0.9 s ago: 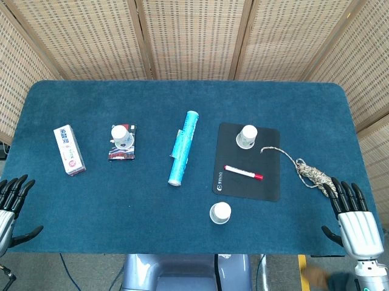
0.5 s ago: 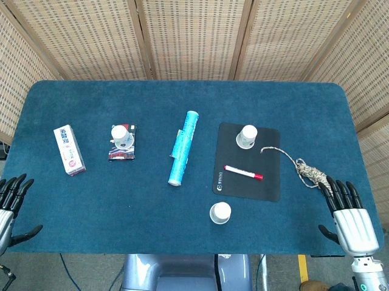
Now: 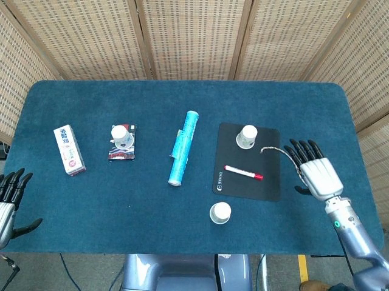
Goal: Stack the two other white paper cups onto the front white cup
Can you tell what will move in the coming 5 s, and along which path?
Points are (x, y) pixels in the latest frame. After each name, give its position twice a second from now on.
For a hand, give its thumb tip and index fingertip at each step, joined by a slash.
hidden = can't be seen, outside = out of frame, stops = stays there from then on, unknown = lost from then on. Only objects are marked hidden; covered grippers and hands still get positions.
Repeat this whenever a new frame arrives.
white paper cup: (247, 137) (247, 137) (247, 137) (245, 136) (236, 146) (222, 195) (218, 206) (221, 212) stops
left robot hand: (41, 220)/(32, 174) (41, 211)/(29, 165) (37, 208)/(23, 162) (36, 207)/(22, 162) (38, 208)/(26, 163) (42, 211)/(32, 165) (40, 210)/(30, 164) (41, 211)/(31, 165) (41, 211)/(31, 165) (50, 194)/(44, 149) (77, 171)/(80, 128)
right robot hand: (295, 187)/(285, 147) (262, 152)/(250, 118) (251, 144)/(243, 118) (246, 141)/(240, 120) (239, 152)/(230, 133) (231, 203)/(216, 184) (224, 214)/(205, 198) (229, 218)/(210, 202) (239, 222)/(204, 195) (277, 197)/(251, 165) (308, 193)/(296, 155)

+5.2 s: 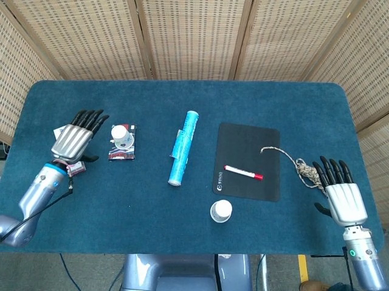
white paper cup: (122, 137) (122, 137) (123, 137) (126, 136) (172, 176) (204, 199) (217, 206) (222, 210) stops
left robot hand: (98, 158)/(108, 116) (114, 150)/(128, 116) (117, 147)/(126, 123) (121, 143)/(127, 123) (163, 184)/(176, 161) (196, 204)/(215, 184) (210, 211)/(234, 195) (206, 200)/(237, 179) (162, 174)/(186, 139) (86, 171)/(83, 125) (51, 196)/(38, 150)
right robot hand: (315, 204)/(314, 162) (319, 212)/(318, 170) (318, 212)/(318, 170) (318, 212)/(318, 170) (321, 212)/(321, 169) (325, 210)/(328, 169) (330, 209)/(334, 166) (329, 209)/(334, 167) (326, 211)/(330, 169) stops

